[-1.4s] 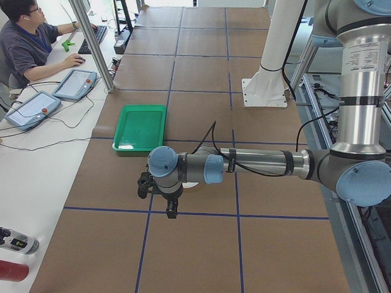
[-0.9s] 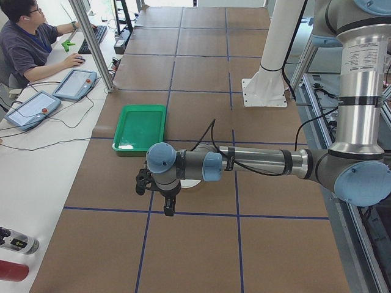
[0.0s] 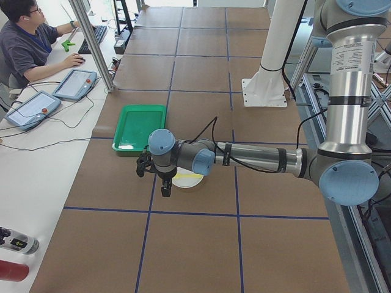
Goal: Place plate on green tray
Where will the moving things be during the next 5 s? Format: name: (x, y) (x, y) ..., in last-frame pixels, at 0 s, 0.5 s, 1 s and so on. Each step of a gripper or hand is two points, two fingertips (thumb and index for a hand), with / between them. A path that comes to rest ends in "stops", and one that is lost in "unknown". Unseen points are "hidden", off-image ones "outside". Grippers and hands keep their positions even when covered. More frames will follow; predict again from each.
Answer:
white plate with yellow utensil: (186, 173) (186, 173) (186, 173) (186, 173) (186, 172) (186, 172) (186, 172) (184, 162) (183, 152) (172, 139) (158, 125)
black robot gripper: (166, 197)/(166, 191) (170, 197)/(171, 191) (175, 197)/(176, 191) (179, 197)/(180, 190) (181, 195)/(181, 188) (181, 192)/(182, 186) (181, 187)/(182, 184) (180, 178)/(181, 175) (179, 168)/(179, 165) (167, 155)/(167, 152) (151, 140)/(151, 137)

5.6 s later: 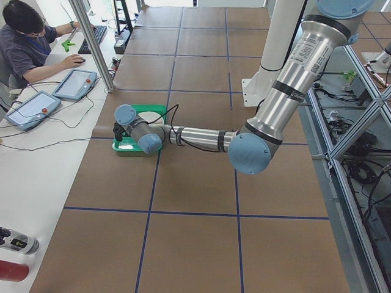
black robot gripper: (141, 139)/(141, 136) (138, 137)/(138, 134) (136, 137)/(136, 134) (135, 139)/(135, 135) (134, 141)/(134, 135) (134, 143)/(134, 137) (135, 155)/(134, 149) (136, 168)/(134, 162) (136, 182)/(134, 176) (150, 199)/(149, 193) (164, 216)/(164, 211)
hand on the left: (79, 57)/(86, 60) (73, 54)/(79, 57) (70, 52)/(75, 54) (71, 53)/(76, 51) (73, 53)/(78, 51) (73, 53)/(78, 51) (75, 54)/(80, 54) (77, 56)/(82, 57) (79, 57)/(85, 60) stops

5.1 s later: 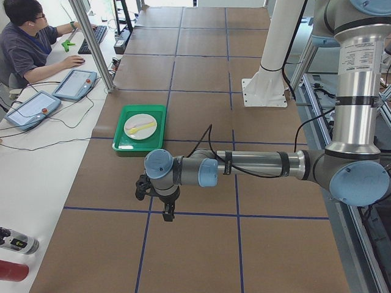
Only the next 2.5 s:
hand on the left: (79, 57)/(85, 60) (79, 57)/(85, 60) (79, 57)/(85, 60) (79, 57)/(85, 60) (79, 54)/(85, 56) (80, 49)/(86, 50)

